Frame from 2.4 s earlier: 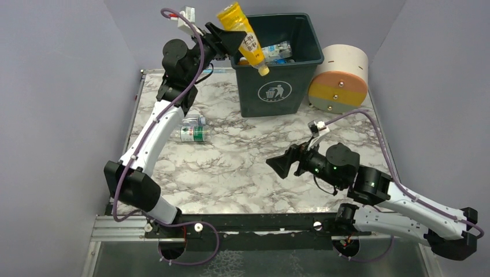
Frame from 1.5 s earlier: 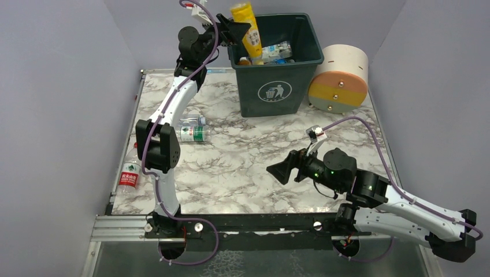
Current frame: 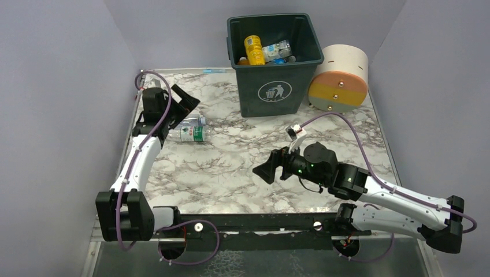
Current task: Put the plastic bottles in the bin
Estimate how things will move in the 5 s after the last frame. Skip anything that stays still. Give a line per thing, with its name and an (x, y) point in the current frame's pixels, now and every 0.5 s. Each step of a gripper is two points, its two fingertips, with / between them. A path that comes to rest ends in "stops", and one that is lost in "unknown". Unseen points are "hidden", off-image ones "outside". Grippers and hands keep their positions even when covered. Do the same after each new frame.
green-label bottle: (191, 134) (191, 134) (191, 134) (191, 134) (191, 134) (191, 134) (191, 138) (191, 142) (193, 144) (194, 136) (195, 113)
robot's left gripper: (184, 114)/(198, 100) (177, 130)/(185, 111) (180, 141)/(183, 120) (182, 144)/(184, 123) (182, 144)/(185, 124) (182, 144)/(185, 125) (183, 144)/(185, 128) (184, 147)/(186, 133) (185, 146)/(189, 134) (187, 141)/(193, 129) (189, 114)/(195, 102)
robot's right gripper: (254, 168)/(270, 159) (253, 173)/(269, 163) (255, 175)/(271, 165) (255, 176)/(271, 166) (255, 177)/(272, 167) (256, 177)/(272, 167) (256, 177)/(272, 167) (256, 177)/(272, 168) (253, 179)/(270, 170) stops

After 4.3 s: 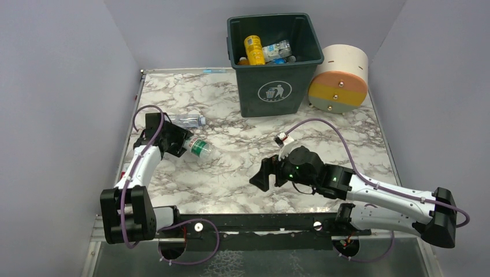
green-label bottle: (194, 145) (194, 125) (203, 94) (221, 61) (236, 36) (259, 31) (275, 36) (283, 54) (292, 59) stops
robot's left gripper: (187, 146)/(192, 134) (188, 127)/(193, 115) (198, 93)/(205, 82) (215, 61)/(223, 51) (227, 31)/(236, 21) (243, 21)/(252, 14) (265, 25)/(276, 17) (264, 25)/(279, 17) (212, 17)/(228, 10) (181, 56)/(200, 49) (177, 92)/(193, 79)
robot's right gripper: (250, 179)/(267, 170) (250, 179)/(266, 169) (251, 178)/(267, 168) (253, 178)/(269, 168) (256, 177)/(272, 167) (258, 178)/(274, 169) (260, 177)/(276, 169) (262, 178)/(278, 169) (259, 178)/(276, 170) (255, 179)/(272, 170) (255, 179)/(271, 170)

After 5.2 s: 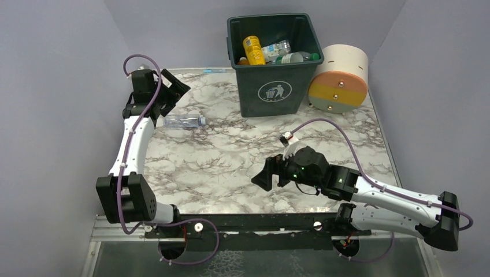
clear bottle with white cap: (185, 121) (185, 121) (185, 121) (185, 121) (185, 121) (185, 121) (185, 124) (185, 126) (185, 116) (186, 100) (189, 74)
robot's left gripper: (174, 103)/(188, 87) (172, 111)/(183, 93) (171, 119)/(182, 101) (166, 123)/(175, 105) (167, 130)/(175, 112) (167, 131)/(175, 115) (169, 132)/(176, 117) (171, 128)/(177, 117) (174, 121)/(180, 110) (175, 99)/(180, 87) (176, 71)/(180, 59)

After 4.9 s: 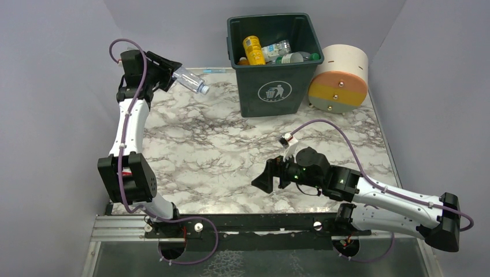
clear bottle with white cap: (188, 78) (198, 57) (221, 43) (250, 34) (260, 30) (265, 36) (269, 50) (270, 56) stops
robot's left gripper: (175, 76)/(179, 64) (185, 53)/(189, 40) (208, 36)/(213, 24) (236, 24)/(243, 13) (245, 21)/(254, 10) (246, 24)/(257, 14) (243, 28)/(260, 16) (215, 19)/(237, 8) (187, 68)/(212, 59) (162, 113)/(186, 105) (148, 136)/(171, 129)
robot's right gripper: (252, 181)/(268, 172) (254, 183)/(269, 174) (254, 184)/(269, 175) (256, 184)/(271, 176) (258, 185)/(272, 177) (257, 186)/(272, 178) (256, 186)/(271, 178) (255, 187)/(270, 179) (250, 188)/(264, 179) (246, 190)/(259, 178) (248, 193)/(259, 180)

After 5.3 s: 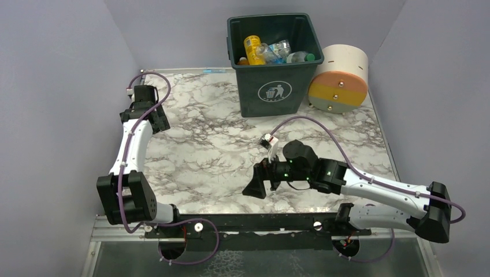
robot's left gripper: (135, 137)/(158, 130) (122, 147)/(144, 139) (119, 156)/(141, 148) (125, 157)/(146, 150) (128, 157)/(148, 150) (132, 154)/(146, 149) (133, 141)/(146, 135) (136, 148)/(151, 141) (135, 147)/(150, 140) (127, 142)/(148, 132) (120, 152)/(142, 142)
robot's right gripper: (243, 192)/(255, 179) (236, 191)/(247, 176) (234, 195)/(244, 179) (233, 197)/(243, 181) stops

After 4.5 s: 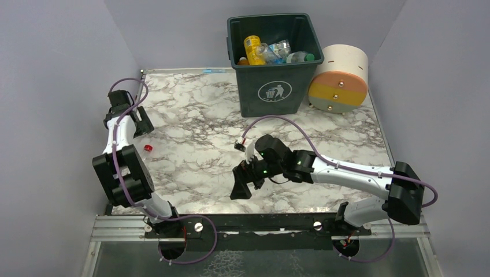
red-label bottle: (134, 172) (134, 172) (134, 172) (134, 172) (134, 172) (139, 172) (157, 171) (157, 167) (158, 159) (165, 148) (178, 139)
robot's left gripper: (125, 142)/(146, 132) (121, 153)/(143, 143) (124, 154)/(145, 144) (130, 153)/(152, 145) (133, 158)/(154, 151) (136, 159)/(153, 153) (138, 152)/(147, 148) (139, 150)/(148, 146) (143, 142)/(150, 139) (149, 129)/(156, 125) (164, 112)/(171, 109)

